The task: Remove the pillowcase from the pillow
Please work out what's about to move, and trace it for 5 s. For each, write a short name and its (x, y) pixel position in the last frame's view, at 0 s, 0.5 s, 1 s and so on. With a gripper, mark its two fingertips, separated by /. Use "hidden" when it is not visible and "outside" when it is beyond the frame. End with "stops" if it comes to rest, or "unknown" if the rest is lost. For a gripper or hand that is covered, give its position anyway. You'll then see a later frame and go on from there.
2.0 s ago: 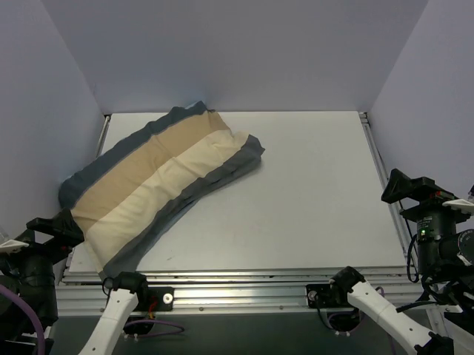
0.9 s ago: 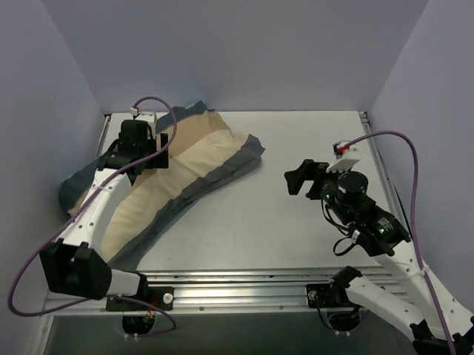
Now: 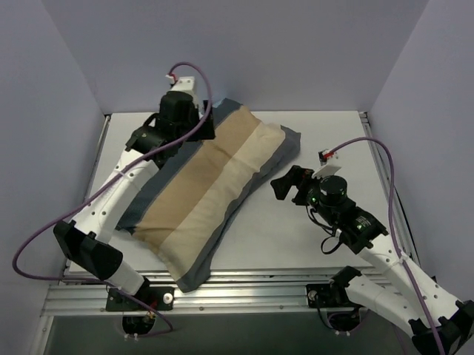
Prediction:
striped and blue pillowcase: (208, 186) (215, 192) (249, 210) (255, 214) (253, 214) (278, 201) (309, 194) (280, 195) (253, 211) (255, 207) (254, 191)
robot's left gripper: (184, 128)/(212, 128) (166, 172)/(188, 164) (197, 183)/(220, 177) (206, 189)/(229, 185) (210, 198)/(231, 192) (239, 187)/(260, 182) (248, 204)/(268, 197) (212, 210)/(231, 200) (170, 189)/(193, 179) (190, 146)/(210, 136) (193, 165)/(193, 165)
robot's right gripper: (272, 183)/(294, 185) (257, 188)/(277, 193) (281, 176)/(299, 187) (302, 179)/(318, 192) (280, 185)/(287, 189) (301, 150)/(302, 150) (273, 158)/(273, 158) (238, 173)/(243, 172) (228, 172)/(254, 165) (249, 208)/(274, 202) (262, 190)/(284, 190)

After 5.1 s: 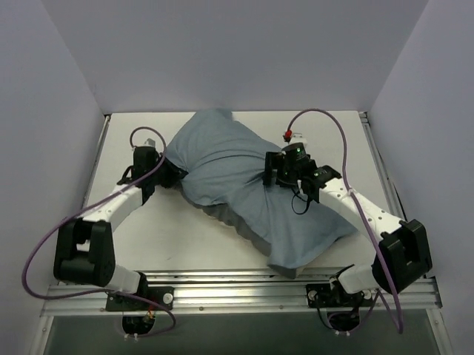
striped and blue pillowcase: (253, 186) (245, 184) (245, 185) (246, 185) (250, 183) (258, 179) (263, 177) (263, 177) (261, 177) (262, 175) (264, 174)
robot's left gripper: (188, 173)/(188, 173) (174, 212)/(193, 202) (156, 195)/(178, 186) (166, 205)/(182, 196) (180, 200)/(181, 199) (185, 197)/(186, 196) (184, 187)/(206, 181) (200, 184)/(219, 181) (174, 207)/(183, 202) (186, 207)/(193, 204) (193, 204)/(200, 201)
robot's right gripper: (265, 178)/(287, 179) (266, 150)/(289, 149) (220, 176)/(245, 167) (192, 189)/(215, 179) (227, 186)/(228, 186) (274, 177)/(274, 177) (269, 181)/(269, 181) (266, 181)/(266, 181) (265, 181)/(265, 181) (263, 181)/(269, 180) (215, 174)/(237, 164)

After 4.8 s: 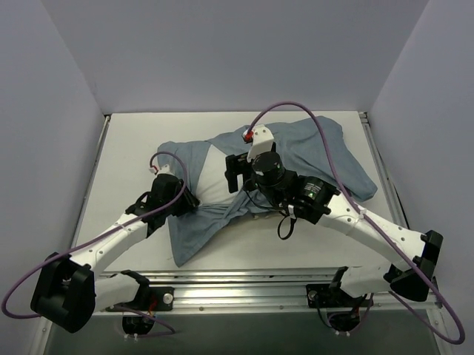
striped and blue pillowcase: (263, 174) (265, 173) (262, 173) (264, 169) (260, 165) (261, 165) (262, 165) (262, 164) (264, 160) (262, 152) (262, 150)
white pillow: (259, 174) (261, 172) (259, 172) (261, 168) (258, 164) (259, 164) (259, 164) (260, 163) (262, 160) (262, 150) (264, 147)
robot's left gripper: (192, 204)/(199, 201) (194, 204)/(201, 201) (197, 207)/(203, 204) (201, 204)/(202, 204) (197, 207)/(197, 207) (194, 215)/(194, 215) (194, 216)/(194, 216) (194, 217)/(194, 217) (197, 212)/(197, 212) (207, 208)/(207, 208) (218, 209)/(218, 209)
robot's right gripper: (228, 173)/(250, 165) (211, 202)/(234, 190) (218, 199)/(225, 195) (223, 184)/(223, 184) (239, 165)/(239, 165) (239, 163)/(240, 162) (200, 210)/(223, 199) (205, 208)/(228, 200) (223, 191)/(223, 191) (233, 175)/(234, 175) (231, 159)/(232, 159)

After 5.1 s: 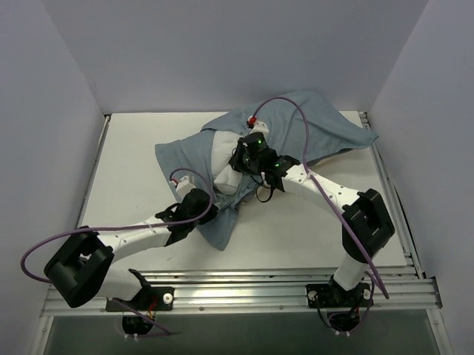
striped and blue pillowcase: (262, 150) (264, 157) (261, 160) (261, 160) (261, 160) (263, 161) (269, 165) (276, 169) (284, 174) (283, 178) (282, 180)
white pillow: (264, 147) (262, 157) (260, 160) (260, 160) (260, 160) (262, 160) (268, 160) (274, 161) (275, 168) (270, 180) (269, 183)
robot's left gripper: (217, 209)/(217, 209) (204, 198)/(204, 198) (175, 210)/(197, 201) (172, 155)/(198, 153) (183, 148)/(205, 151) (182, 150)/(202, 154) (195, 155)/(202, 157) (184, 160)/(189, 160) (189, 186)/(193, 185) (188, 157)/(206, 149) (210, 178)/(234, 181)
robot's right gripper: (231, 160)/(231, 160) (248, 173)/(248, 173) (249, 218)/(253, 216) (233, 192)/(254, 181) (202, 172)/(223, 157) (213, 174)/(218, 170) (225, 173)/(225, 173) (260, 179)/(260, 179) (268, 184)/(268, 184) (258, 199)/(264, 196) (281, 177)/(304, 173)

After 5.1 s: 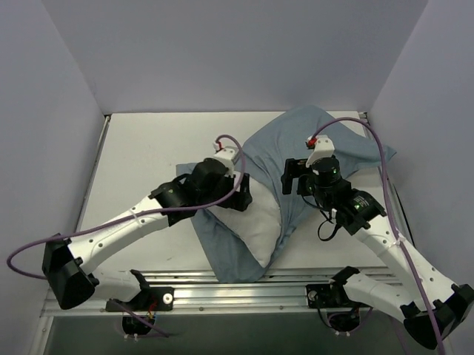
striped and blue pillowcase: (282, 180) (283, 179) (280, 176) (274, 171) (274, 171) (276, 172) (279, 171) (283, 168) (289, 177) (289, 185) (289, 185)
white pillow: (269, 183) (269, 184) (266, 177) (257, 175) (248, 189) (246, 195) (244, 196) (244, 197) (238, 200) (231, 203) (228, 202)
robot's left gripper: (226, 191)/(250, 198) (242, 203)/(261, 209) (244, 183)/(244, 183) (214, 170)/(214, 170) (197, 210)/(214, 210) (180, 176)/(204, 172) (194, 198)/(211, 194) (203, 196)/(204, 195) (187, 188)/(187, 188) (176, 190)/(177, 190) (176, 162)/(204, 165)
robot's right gripper: (283, 178)/(306, 175) (278, 193)/(300, 190) (287, 193)/(287, 193) (305, 165)/(305, 165) (297, 169)/(300, 170) (284, 167)/(304, 167) (219, 156)/(238, 144) (218, 170)/(220, 167) (262, 140)/(262, 140) (281, 135)/(281, 135) (277, 125)/(299, 125)

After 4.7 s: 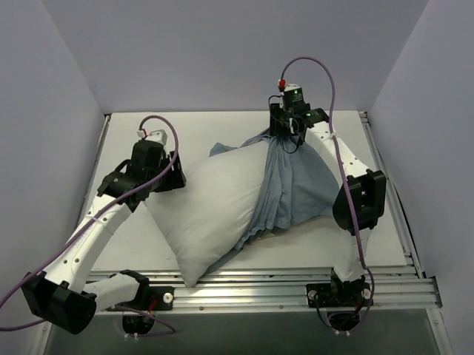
striped and blue pillowcase: (287, 186) (290, 184) (287, 182) (288, 176) (289, 174) (276, 178) (272, 181) (275, 184) (277, 188) (278, 197) (292, 187)
white pillow: (229, 203) (228, 202) (226, 201) (228, 193) (226, 192) (210, 197) (208, 211) (211, 222) (211, 225) (206, 226) (185, 210)
robot's left gripper: (165, 183)/(185, 180) (206, 179)/(231, 194) (218, 199)/(238, 216) (232, 193)/(233, 193) (230, 189)/(230, 189) (186, 178)/(186, 178) (180, 208)/(194, 210) (183, 173)/(207, 173) (199, 184)/(211, 183) (202, 185)/(202, 185) (182, 178)/(182, 178)
robot's right gripper: (272, 131)/(282, 131) (285, 138)/(309, 139) (286, 183)/(308, 183) (264, 212)/(285, 208) (272, 206)/(274, 206) (313, 169)/(313, 169) (322, 161)/(326, 164) (318, 142)/(339, 149) (230, 141)/(251, 133) (227, 156)/(232, 153) (297, 130)/(297, 130)

